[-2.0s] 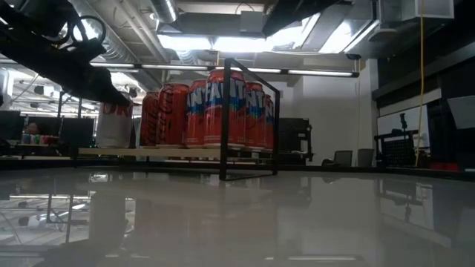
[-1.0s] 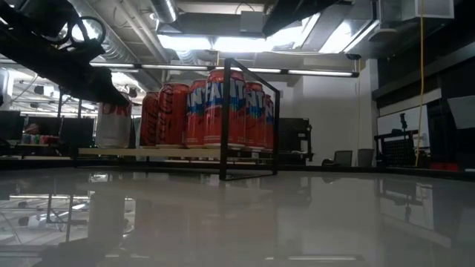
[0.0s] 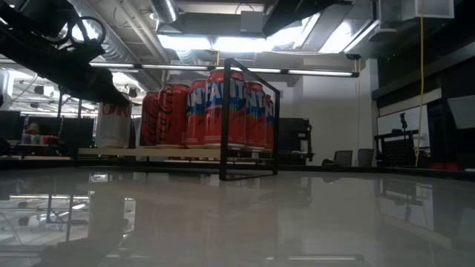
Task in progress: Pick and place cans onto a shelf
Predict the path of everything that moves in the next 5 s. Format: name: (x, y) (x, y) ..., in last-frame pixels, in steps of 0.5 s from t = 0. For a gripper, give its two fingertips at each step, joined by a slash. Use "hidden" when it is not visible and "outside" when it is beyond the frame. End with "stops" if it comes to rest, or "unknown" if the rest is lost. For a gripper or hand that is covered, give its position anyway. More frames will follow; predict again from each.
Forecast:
robot's left gripper: (113, 102)/(128, 104) (118, 91)/(134, 91) (128, 66)/(143, 58) (141, 39)/(145, 14) (122, 80)/(122, 47) (96, 119)/(107, 109) (99, 110)/(110, 103) (95, 109)/(107, 102) (91, 114)/(104, 108) (85, 120)/(100, 113) (99, 120)/(113, 112)

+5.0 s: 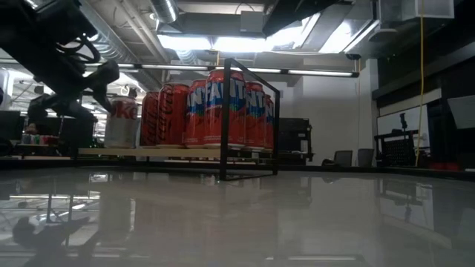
silver Diet Coke can: (122, 122) (127, 123) (131, 124) (135, 125) stops
robot's left gripper: (99, 120)/(113, 112) (103, 123)/(118, 116) (109, 127)/(123, 120) (116, 130)/(129, 123) (117, 133)/(131, 126) (118, 132)/(132, 125) (115, 125)/(128, 118) (122, 130)/(136, 121) (80, 94)/(97, 82) (42, 89)/(62, 75) outside/(24, 79)

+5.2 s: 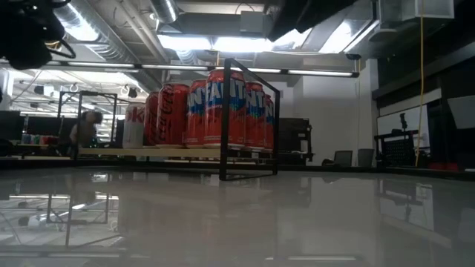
robot's right gripper: (297, 28)/(270, 39) (315, 51)/(287, 56) (312, 59)/(285, 63) (312, 59)/(285, 63) (308, 56)/(281, 60) stops

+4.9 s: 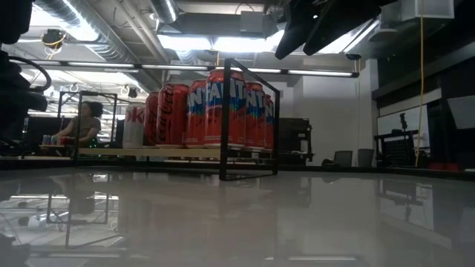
silver Diet Coke can: hidden hidden (50, 133) (84, 86) (134, 20) (158, 6) (177, 12) (177, 9) (180, 11) (183, 14) (190, 21)
robot's left gripper: outside outside outside/(33, 163) (135, 93)/(139, 55) (166, 33)/outside outside (235, 5)/outside (238, 3)/outside (241, 8)/outside (241, 14)/outside (243, 28)/outside
robot's right gripper: (305, 54)/(278, 58) (305, 53)/(278, 58) (305, 53)/(278, 58) (289, 9)/(256, 29) outside outside outside outside outside outside outside

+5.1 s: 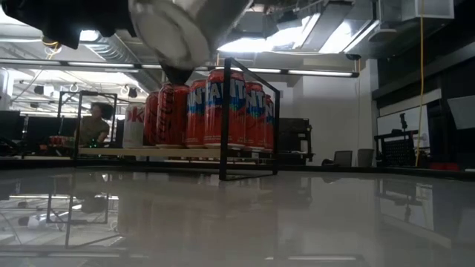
silver Diet Coke can: (191, 22) (224, 53) (296, 122) (307, 128) (307, 128) (307, 131) (307, 132) (307, 132) (307, 132) (304, 131) (301, 130)
robot's left gripper: (243, 34)/outside (223, 88)/(201, 9) (226, 114)/(224, 71) (229, 111)/(226, 78) (229, 111)/(227, 80) (232, 105)/(231, 72) (232, 102)/(231, 67) (235, 64)/(235, 19) (290, 83)/(299, 62) (283, 114)/(293, 104) (264, 122)/(274, 117)
robot's right gripper: outside outside/(222, 23) (303, 93)/(280, 103) (305, 100)/(300, 114) (305, 100)/(300, 114) (305, 95)/(298, 115) (306, 71)/(297, 90) (352, 77)/(339, 75) (334, 128)/(327, 120) (332, 124)/(319, 124) (334, 109)/(313, 120)

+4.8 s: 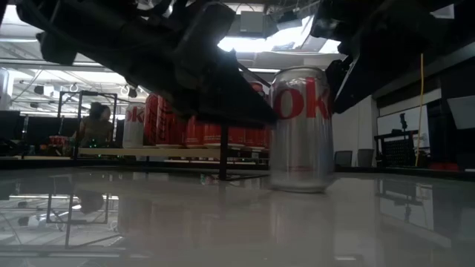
robot's left gripper: (267, 124)/(277, 119) (263, 121)/(273, 117) (265, 120)/(275, 115) (266, 122)/(278, 115) (261, 125)/(285, 111) (255, 95)/(277, 72) (285, 14)/outside (304, 57)/(328, 23) (299, 96)/(321, 79) (297, 99)/(319, 81) (295, 101)/(320, 82)
robot's right gripper: (334, 113)/(315, 122) (339, 114)/(317, 123) (348, 122)/(324, 128) stops

